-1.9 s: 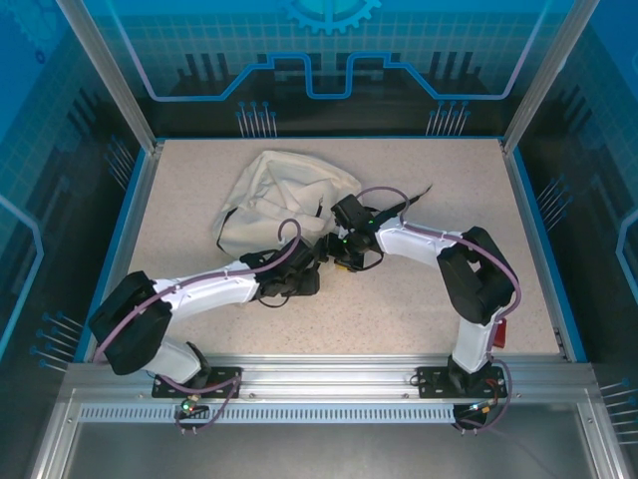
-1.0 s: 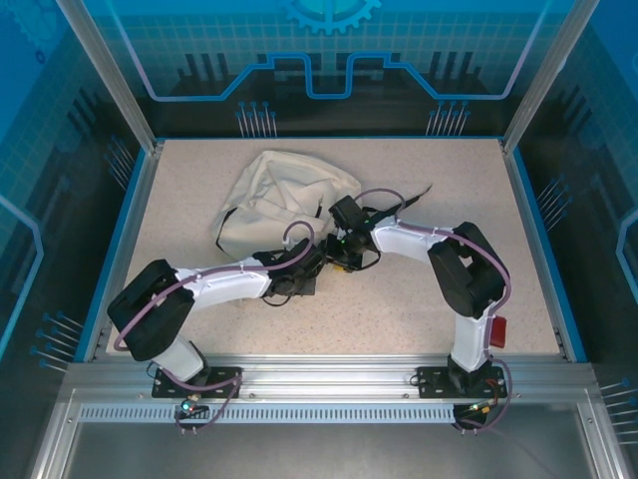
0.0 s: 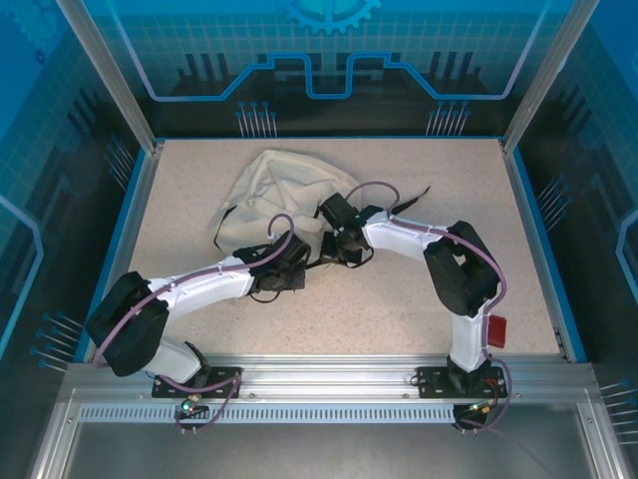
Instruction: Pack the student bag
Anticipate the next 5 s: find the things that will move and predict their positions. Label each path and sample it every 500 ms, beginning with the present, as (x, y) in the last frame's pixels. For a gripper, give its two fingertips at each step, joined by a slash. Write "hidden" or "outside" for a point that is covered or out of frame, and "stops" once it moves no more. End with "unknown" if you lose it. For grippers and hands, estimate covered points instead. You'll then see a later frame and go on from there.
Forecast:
robot's left gripper: (291, 277)/(292, 277) (289, 285)/(300, 285) (292, 286)/(304, 287) (295, 281)/(296, 281) (294, 282)/(295, 282) (296, 279)/(297, 279) (302, 285)/(303, 285) (304, 289)/(305, 289) (305, 289)/(305, 289) (305, 288)/(305, 288) (294, 291)/(295, 291)
robot's right gripper: (333, 259)/(333, 259) (330, 259)/(330, 259) (328, 259)/(328, 259) (334, 260)/(334, 260) (338, 259)/(338, 259) (336, 255)/(336, 255) (329, 262)/(340, 265) (319, 265)/(332, 271) (321, 270)/(329, 273) (329, 270)/(329, 270) (346, 267)/(346, 267)

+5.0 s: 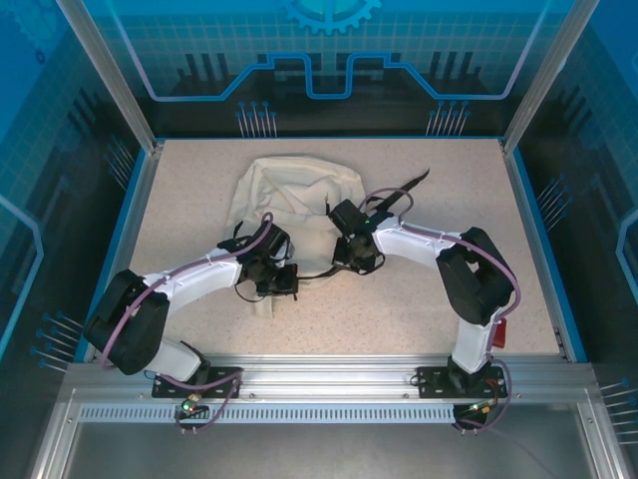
robot's left gripper: (294, 291)/(295, 291) (308, 292)/(323, 289) (266, 279)/(284, 266) (255, 281)/(274, 264) (255, 281)/(273, 263) (263, 283)/(277, 264) (269, 266)/(270, 265) (265, 266)/(266, 265) (241, 263)/(248, 254) (236, 274)/(248, 253) (259, 277)/(266, 253)
robot's right gripper: (346, 266)/(346, 267) (342, 259)/(363, 261) (305, 293)/(321, 285) (304, 296)/(313, 291) (311, 292)/(313, 291) (304, 284)/(304, 284) (309, 275)/(309, 275) (347, 258)/(347, 258) (320, 266)/(320, 266) (284, 271)/(284, 271) (289, 277)/(289, 277)

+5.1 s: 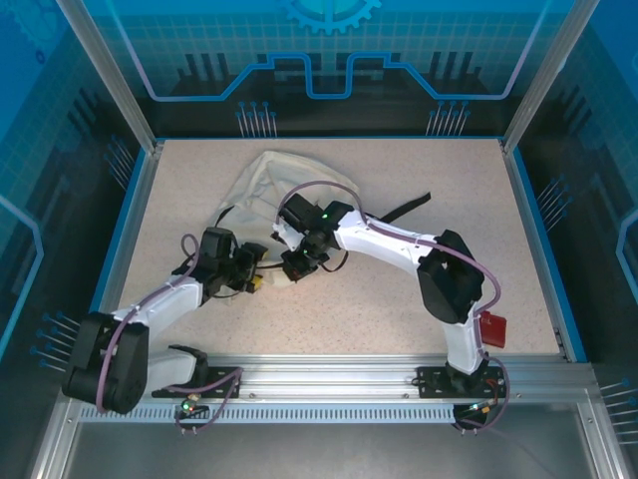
cream fabric backpack: (284, 219) (285, 219) (286, 220) (292, 221) (305, 225) (315, 229) (313, 229) (307, 230) stops
robot's left gripper: (261, 276)/(267, 255) (265, 267)/(266, 265) (264, 267)/(265, 266) (255, 269)/(269, 249) (283, 233)/(304, 221) (330, 208)/(346, 203) (334, 208)/(348, 204) (331, 213)/(344, 209) (335, 214)/(343, 212) (340, 216)/(341, 216) (326, 216)/(327, 216)
robot's right gripper: (291, 277)/(291, 277) (318, 261)/(318, 261) (328, 252)/(328, 252) (368, 255)/(368, 255) (376, 240)/(404, 239) (362, 204)/(383, 210) (360, 212)/(375, 216) (357, 233)/(366, 236) (356, 233)/(366, 236) (354, 233)/(363, 236) (357, 225)/(368, 229)

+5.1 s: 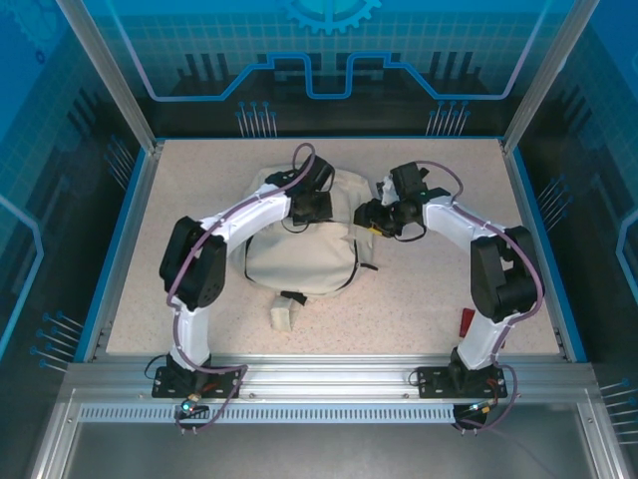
red wallet: (482, 327) (482, 327) (482, 327) (482, 327) (482, 327) (470, 316) (440, 289) (427, 279) (427, 279) (426, 279) (421, 278)
robot's left gripper: (319, 216)/(319, 216) (308, 215)/(309, 215) (259, 213)/(260, 213) (242, 216)/(275, 203) (239, 217)/(272, 205) (243, 219)/(275, 207) (258, 221)/(289, 209) (284, 224)/(315, 215) (284, 221)/(315, 212) stops
robot's right gripper: (355, 223)/(367, 229) (340, 214)/(353, 221) (342, 220)/(354, 225) (403, 252)/(434, 262) (456, 293)/(485, 317) (452, 298)/(476, 322) (394, 257)/(420, 267) (430, 280)/(443, 292) (428, 280)/(439, 291) (425, 278)/(442, 294) (427, 283)/(436, 291)

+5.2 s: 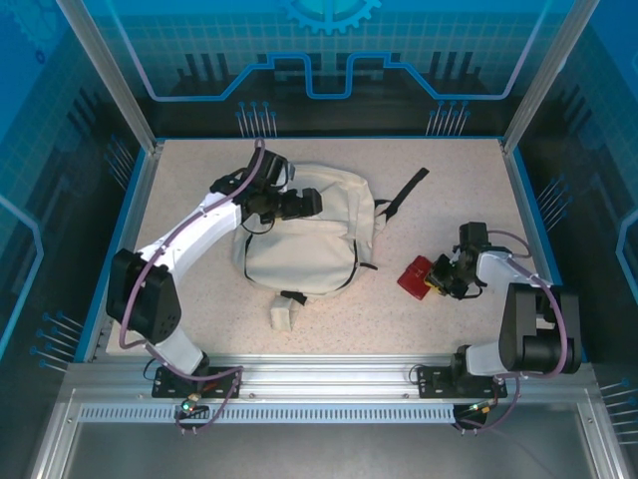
cream fabric backpack: (306, 231) (311, 234) (315, 237) (321, 240) (327, 244) stops
red wallet: (419, 277) (407, 262) (396, 247) (389, 238) (391, 237) (387, 237) (371, 247) (355, 253) (342, 242) (338, 229) (330, 221)
robot's left gripper: (285, 214)/(317, 208) (287, 208)/(312, 211) (286, 223)/(307, 220) (306, 243)/(328, 238) (312, 233)/(330, 226) (316, 227)/(331, 219) (323, 224)/(324, 224) (322, 210)/(323, 209) stops
robot's right gripper: (428, 283)/(430, 285) (426, 255)/(426, 255) (404, 241)/(404, 241) (402, 241)/(402, 241) (403, 240)/(403, 240) (399, 241)/(399, 241) (391, 241)/(391, 241) (367, 255)/(367, 255) (355, 245)/(355, 245) (350, 229)/(350, 229) (342, 221)/(342, 221)

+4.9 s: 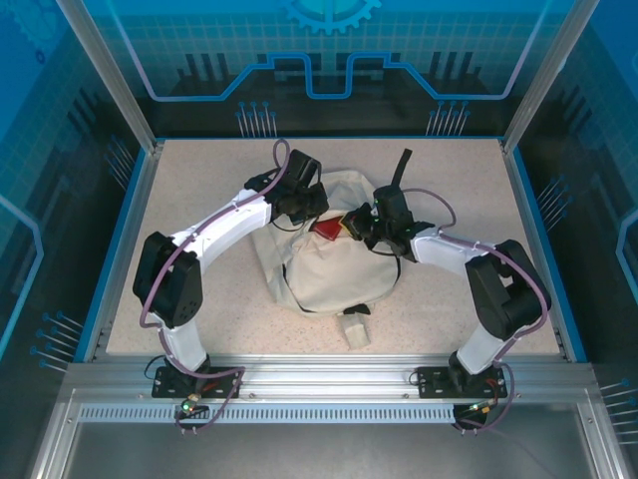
robot's left gripper: (322, 209)/(322, 209) (322, 211)/(323, 210) (321, 210)/(322, 210) (321, 211)/(322, 211) (302, 206)/(320, 194) (257, 240)/(277, 222) (252, 250)/(277, 228) (259, 249)/(282, 228) (264, 249)/(285, 229) (266, 249)/(287, 230) (270, 251)/(289, 233)
robot's right gripper: (342, 223)/(342, 223) (341, 221)/(343, 224) (334, 223)/(337, 227) (327, 228)/(328, 228) (331, 236)/(337, 240) (308, 231)/(325, 230) (304, 230)/(314, 229) (307, 233)/(312, 232) (306, 232)/(314, 231) (308, 234)/(312, 234) (308, 235)/(311, 235)

